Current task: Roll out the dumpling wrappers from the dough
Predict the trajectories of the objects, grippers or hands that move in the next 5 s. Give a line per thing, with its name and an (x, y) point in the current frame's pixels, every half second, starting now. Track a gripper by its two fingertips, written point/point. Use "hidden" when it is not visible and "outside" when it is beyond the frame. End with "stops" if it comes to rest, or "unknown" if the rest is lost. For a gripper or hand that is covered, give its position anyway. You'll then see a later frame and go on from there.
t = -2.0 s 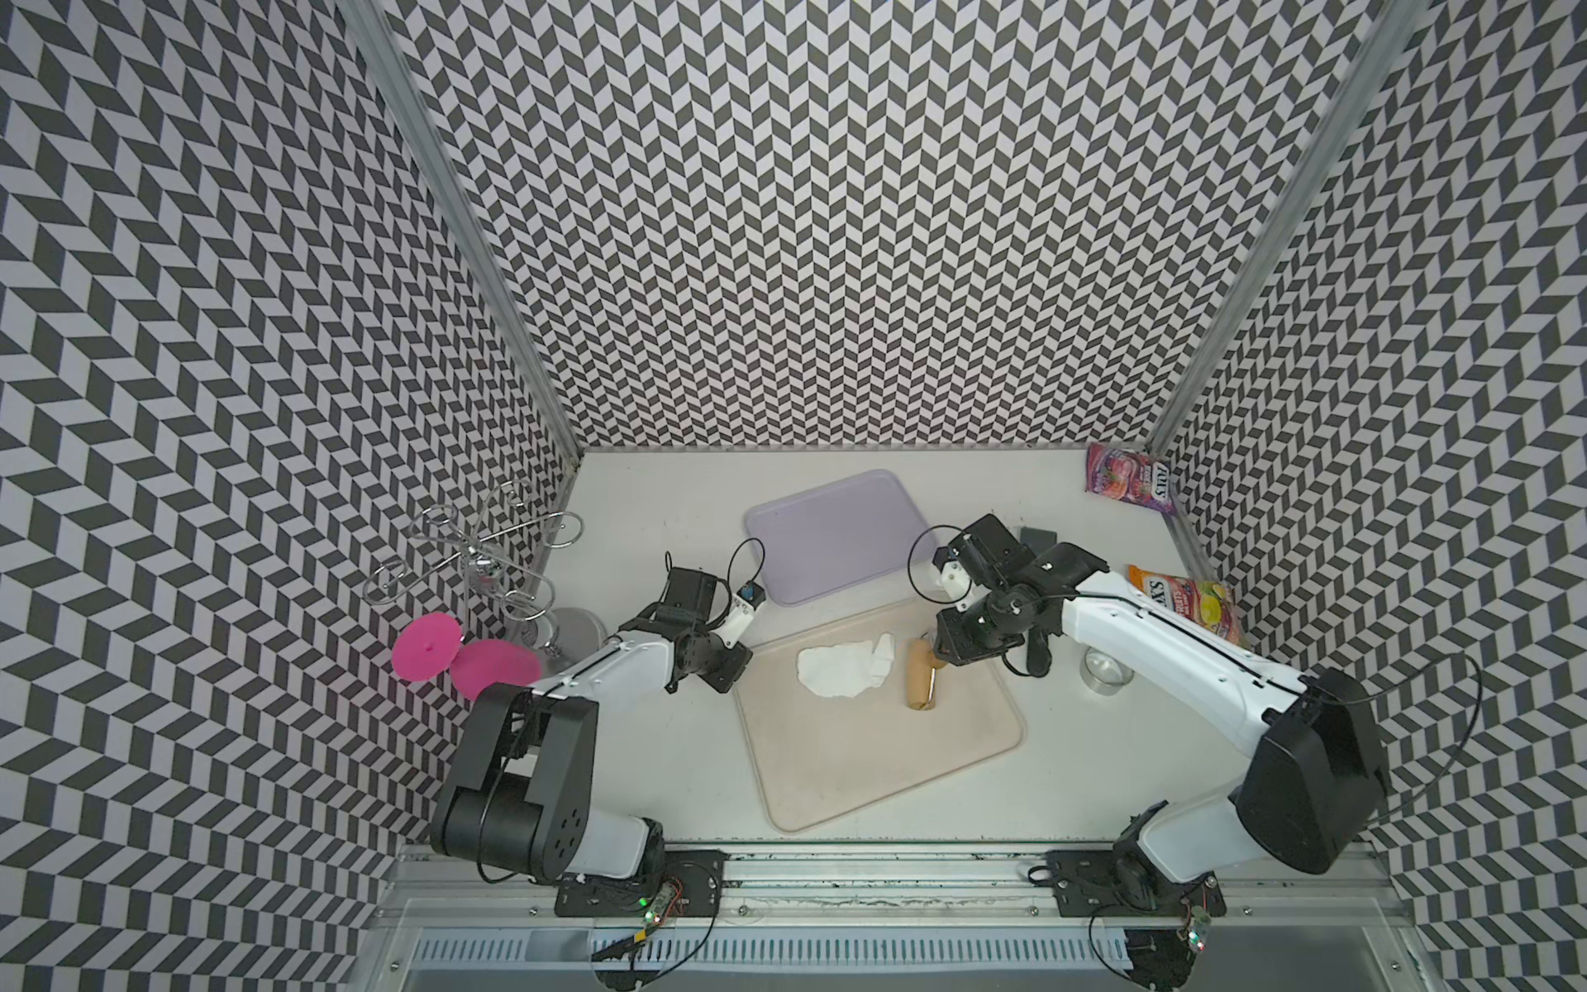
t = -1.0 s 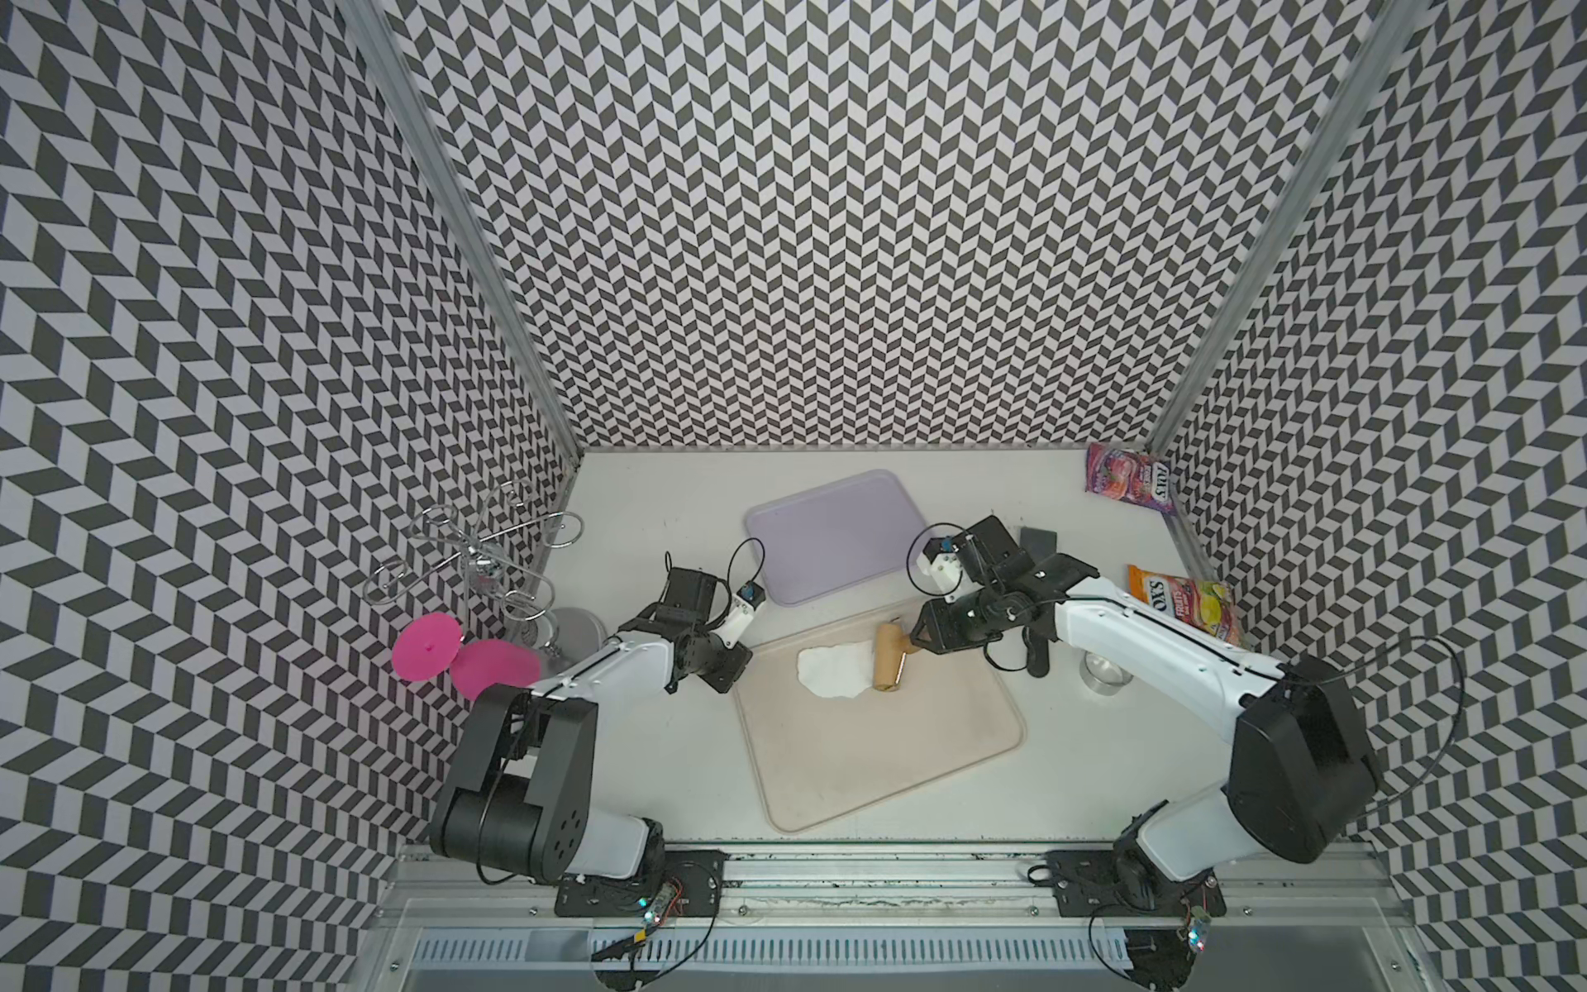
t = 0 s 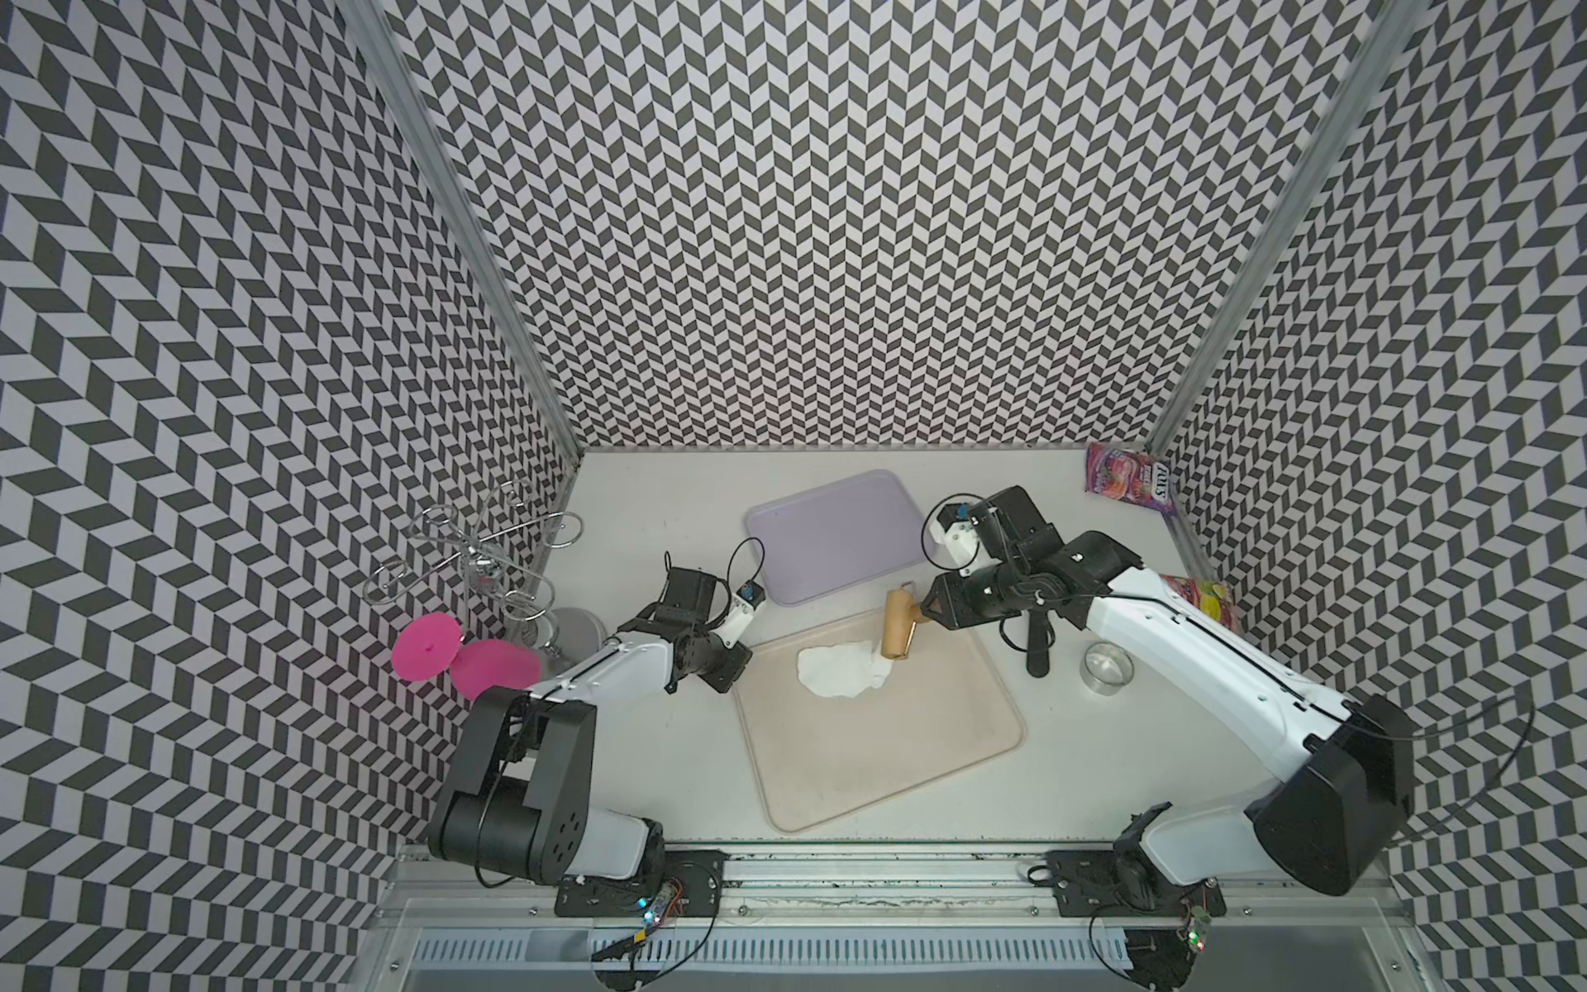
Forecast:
wooden dough roller: (913, 618) (927, 624) (941, 630) (935, 638) (864, 653) (863, 658) (889, 658) (880, 654) (856, 654) (828, 660) (805, 662)
robot's right gripper: (923, 610)/(939, 606) (906, 635)/(921, 633) (938, 637)/(953, 636) (948, 621)/(964, 619) (871, 641)/(885, 636) (882, 647)/(896, 643) (906, 644)/(921, 642) (915, 618)/(931, 614) (862, 635)/(876, 628) (836, 640)/(849, 633) (814, 650)/(827, 643)

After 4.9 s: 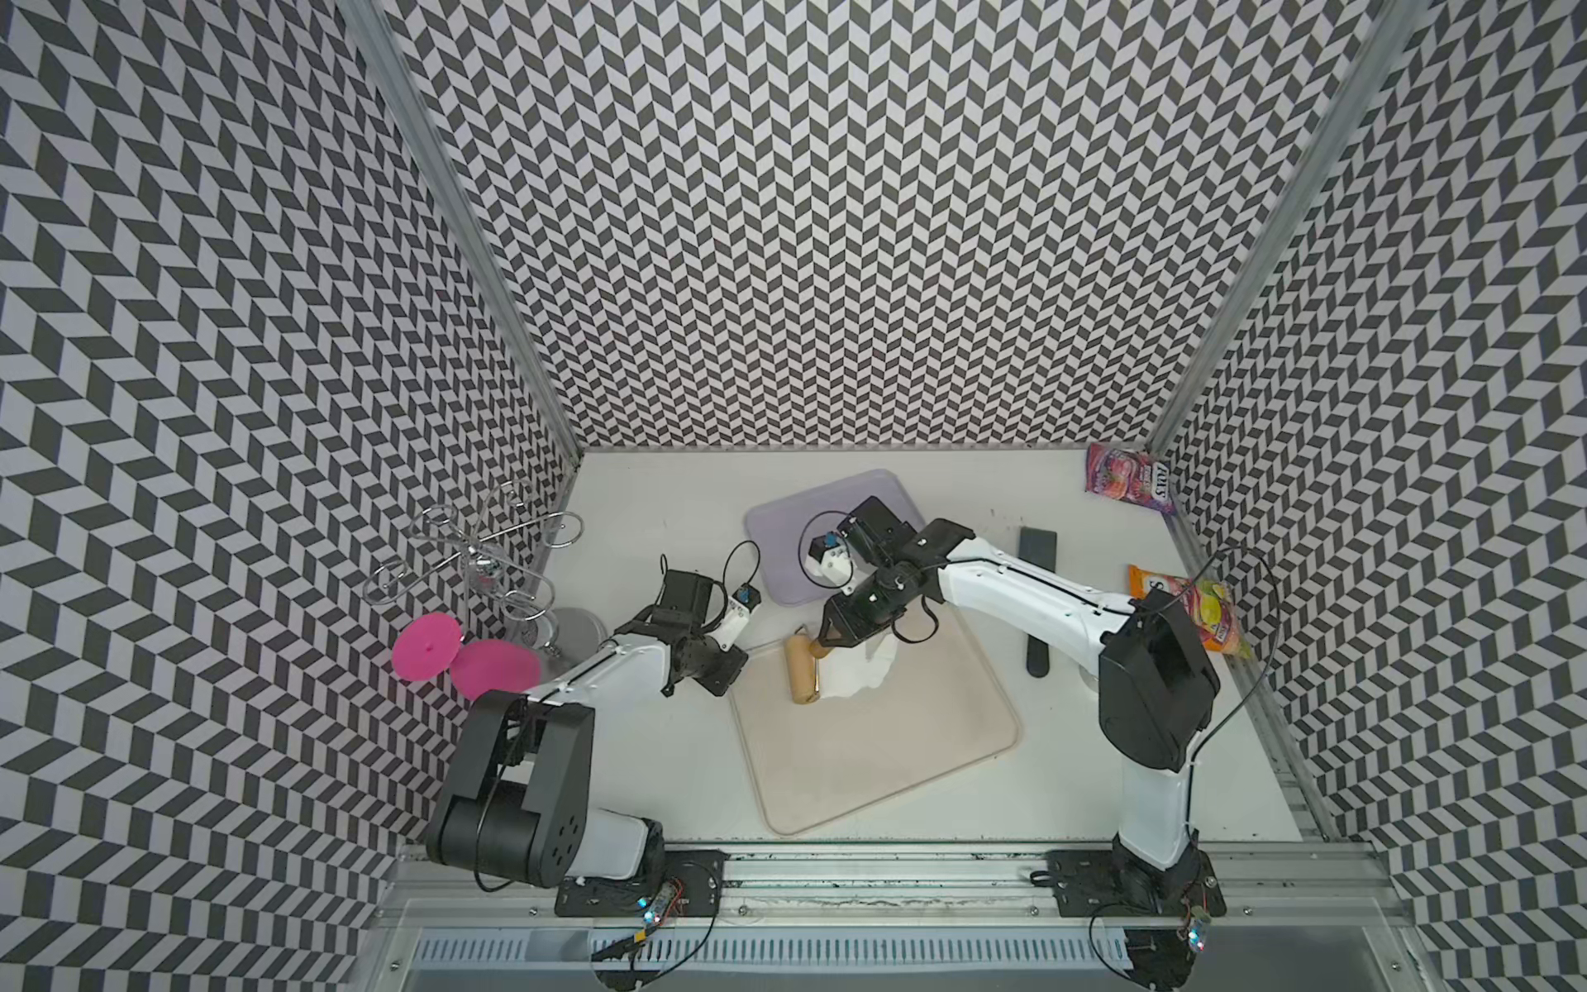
wooden dough roller: (816, 660) (781, 671) (817, 673) (848, 658) (838, 660) (830, 660) (822, 662) (816, 664) (829, 654) (894, 586) (948, 564)
robot's right gripper: (822, 646)/(835, 639) (786, 659)/(797, 651) (835, 646)/(847, 638) (851, 642)/(865, 632) (841, 647)/(855, 638) (833, 650)/(846, 641) (826, 650)/(839, 641) (818, 649)/(831, 640) (834, 643)/(846, 638) (931, 570)/(943, 572) (968, 560)/(981, 564)

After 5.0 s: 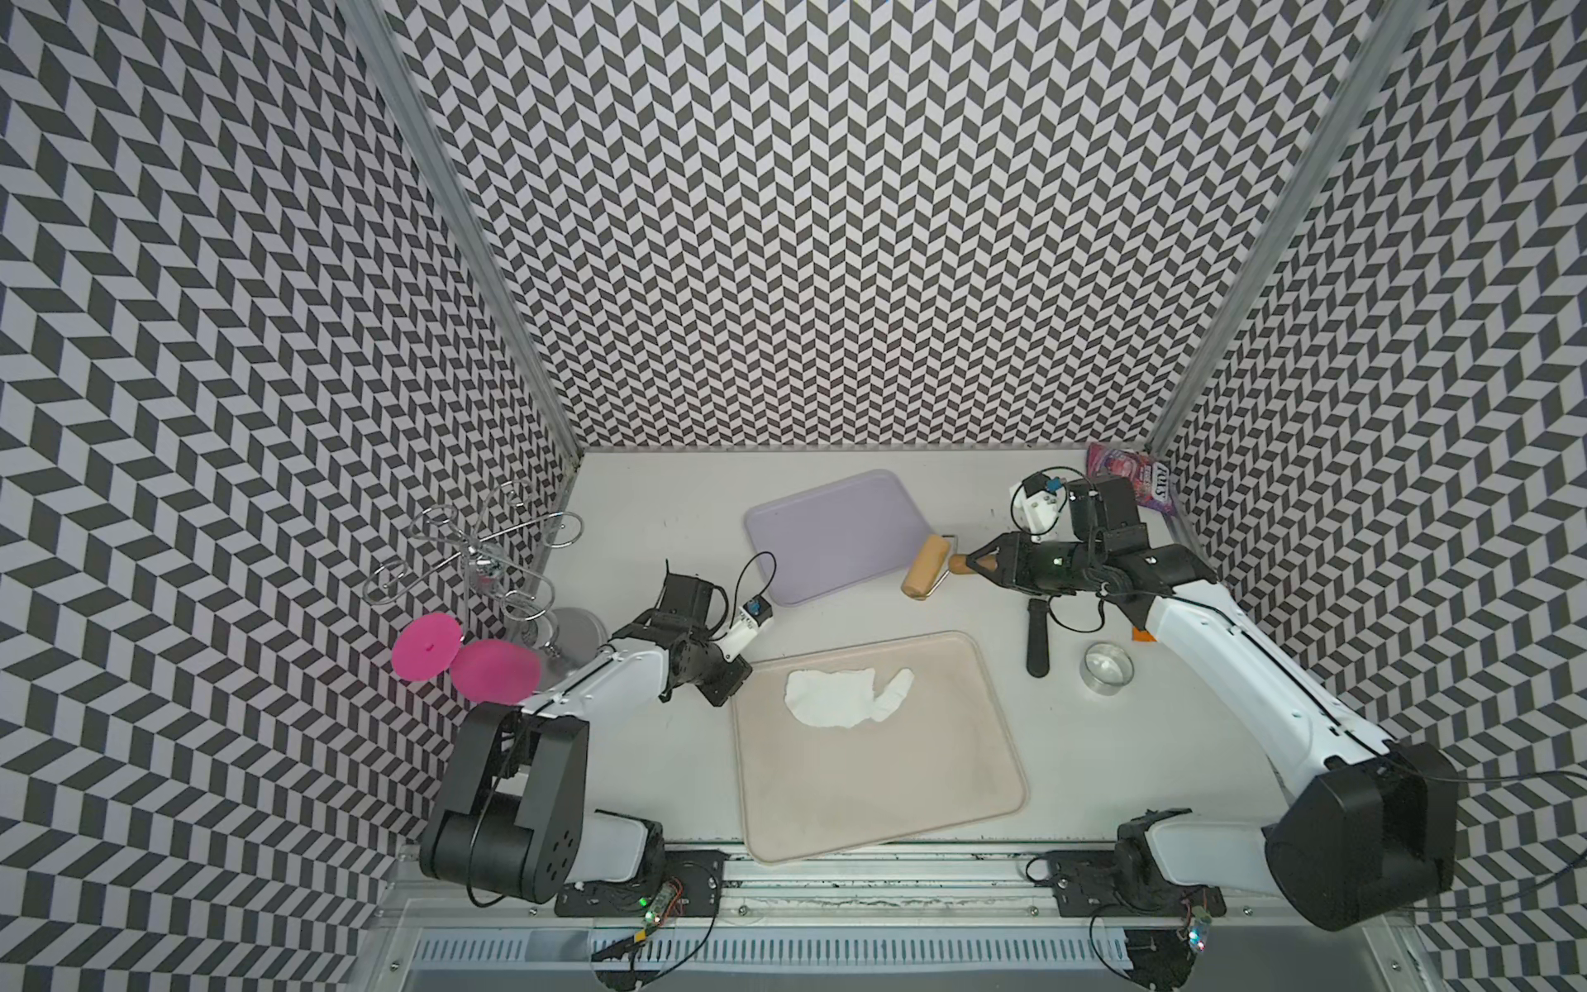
wooden dough roller: (947, 565) (962, 551) (973, 536) (980, 520) (971, 536) stops
metal ring cutter: (1106, 667) (1106, 667) (1106, 667) (1106, 667) (1106, 667) (1106, 667) (1106, 667) (1100, 667) (1099, 667) (1098, 655) (1040, 618)
robot's left gripper: (743, 670)/(744, 672) (736, 651)/(750, 664) (723, 597)/(758, 626) (713, 606)/(753, 634) stops
robot's right gripper: (968, 560)/(980, 564) (983, 550)/(996, 555) (1003, 531)/(1014, 540) (994, 512)/(1003, 523) (980, 550)/(999, 569) (1059, 526)/(1085, 549) (1126, 624)/(1145, 649) (1114, 641)/(1130, 663) (1114, 644)/(1130, 666) (1110, 673)/(1112, 677) (1109, 585)/(1111, 588)

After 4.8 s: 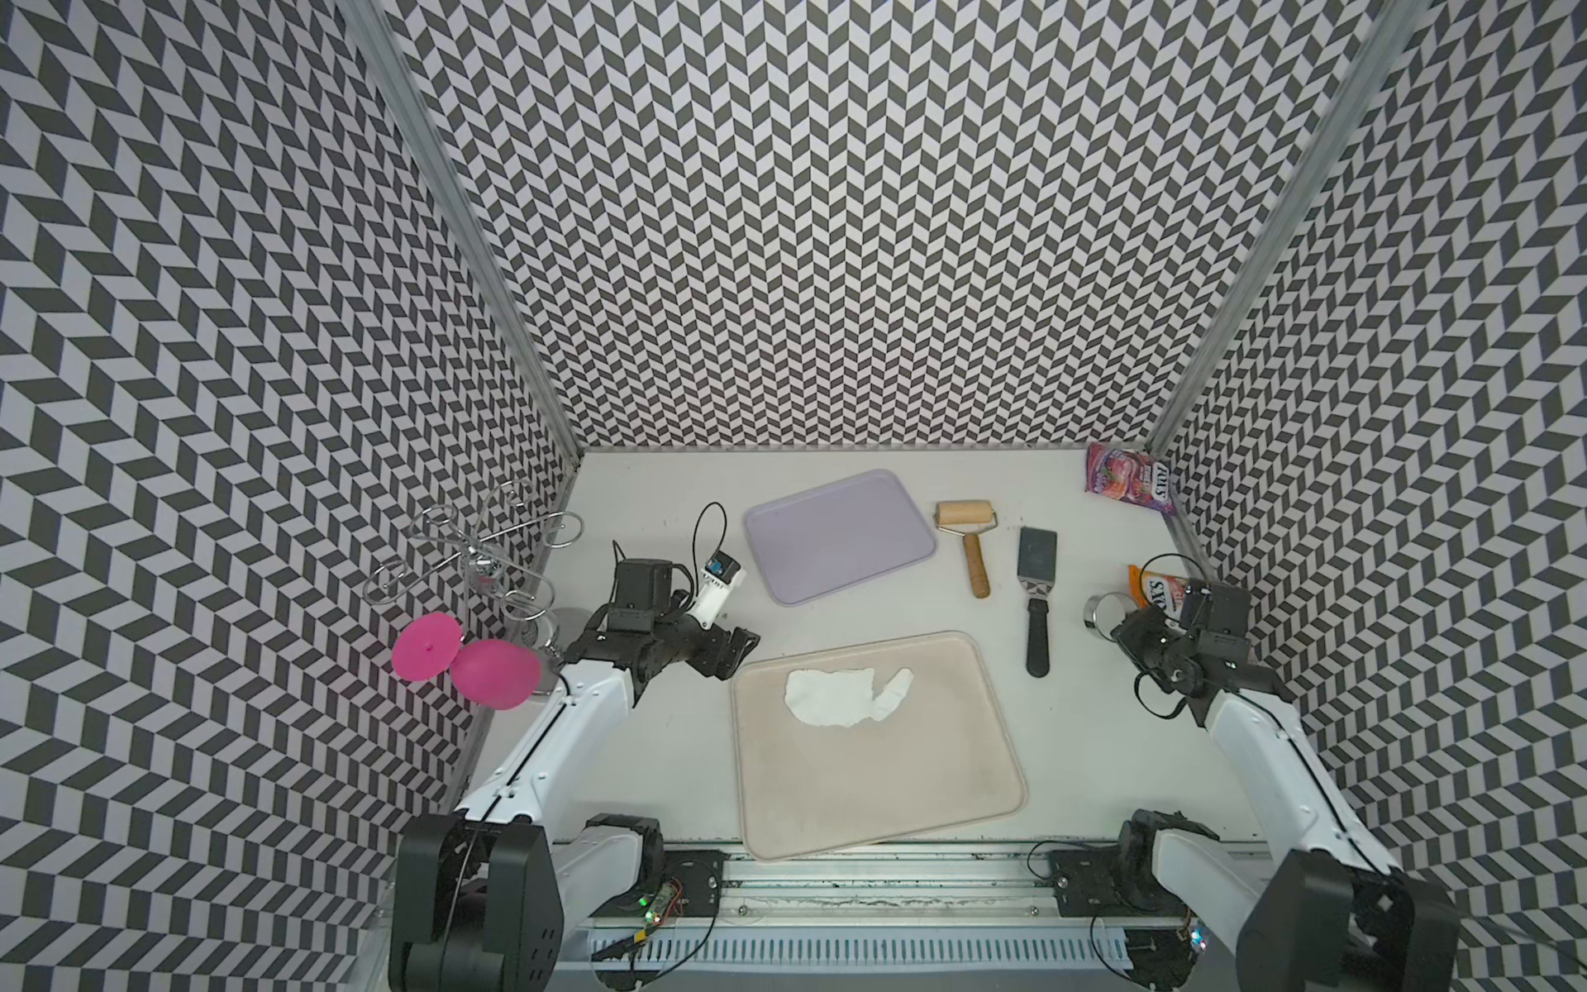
metal ring cutter: (1108, 618) (904, 618) (843, 680) (831, 697) stops
robot's left gripper: (718, 612)/(757, 639) (714, 613)/(753, 639) (697, 609)/(740, 631) (698, 610)/(740, 632) (698, 610)/(740, 632) (700, 607)/(741, 630) (775, 641)/(794, 667) (809, 685)/(818, 701) stops
robot's right gripper: (1123, 630)/(1125, 633) (918, 574)/(920, 573) (854, 669)/(857, 667) (843, 682)/(846, 680) (847, 681)/(850, 678) (840, 670)/(863, 654) (871, 674)/(887, 668) (858, 682)/(871, 678) (850, 690)/(861, 686) stops

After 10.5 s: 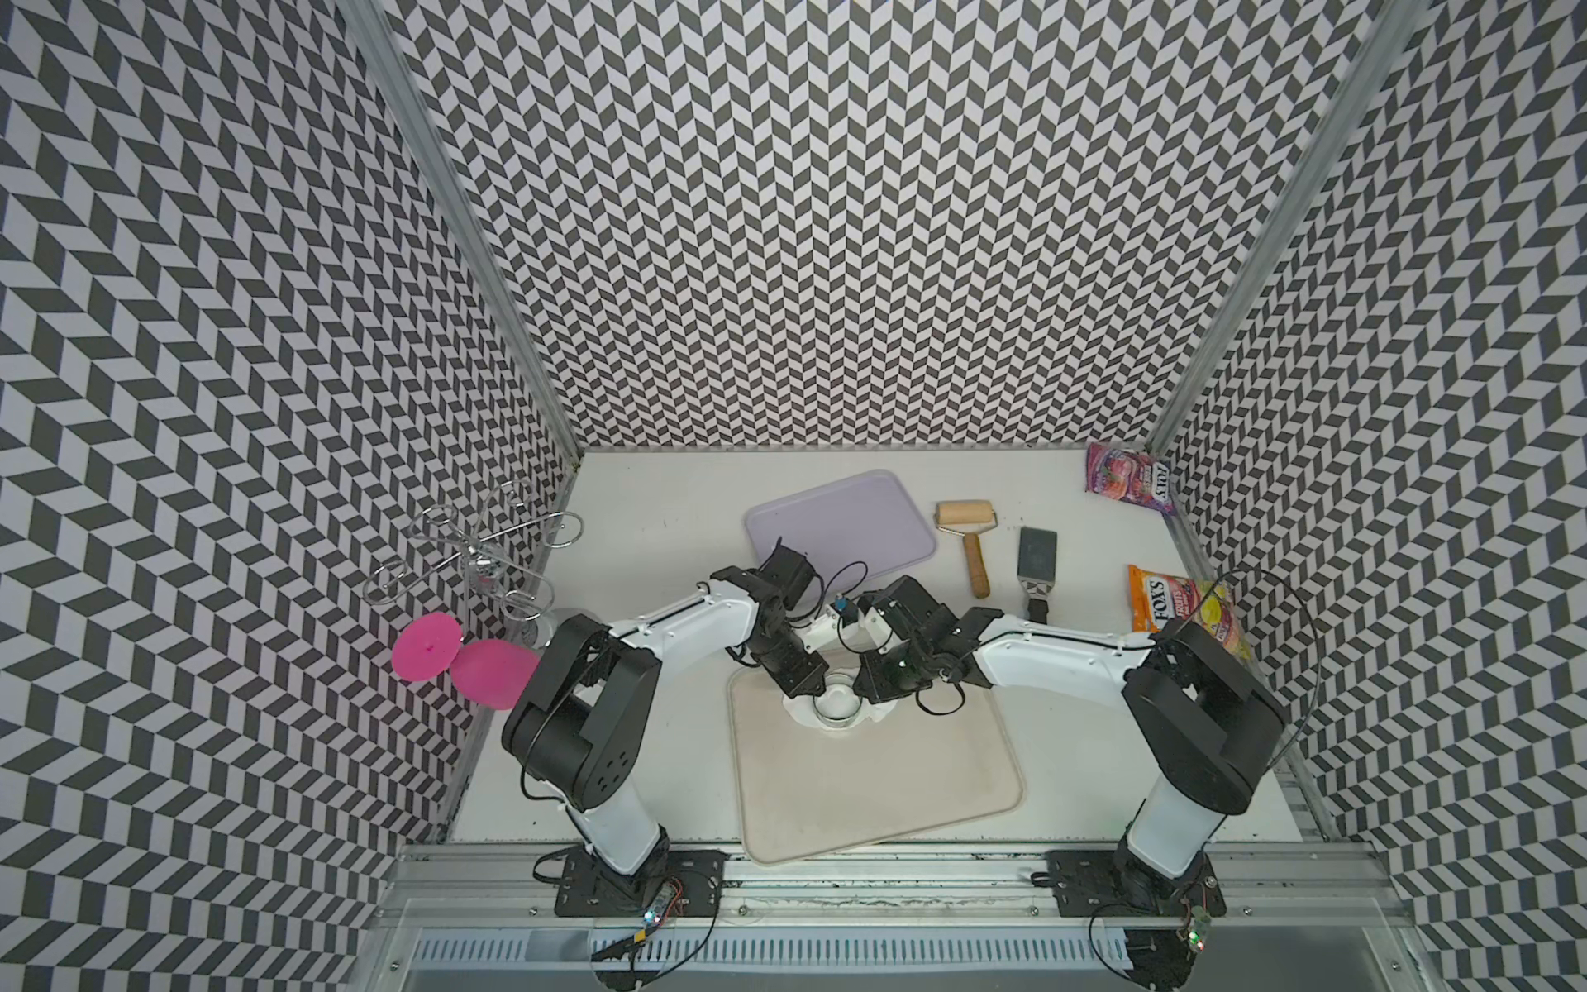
robot's left gripper: (818, 690)/(822, 694) (819, 689)/(822, 692) (818, 690)/(821, 693) (817, 693)/(820, 696) (819, 692)/(821, 695) (820, 691)/(823, 694) (822, 690)/(824, 693) (823, 681)/(829, 688) (811, 662)/(829, 686) (771, 629)/(796, 655) (758, 627)/(784, 653)

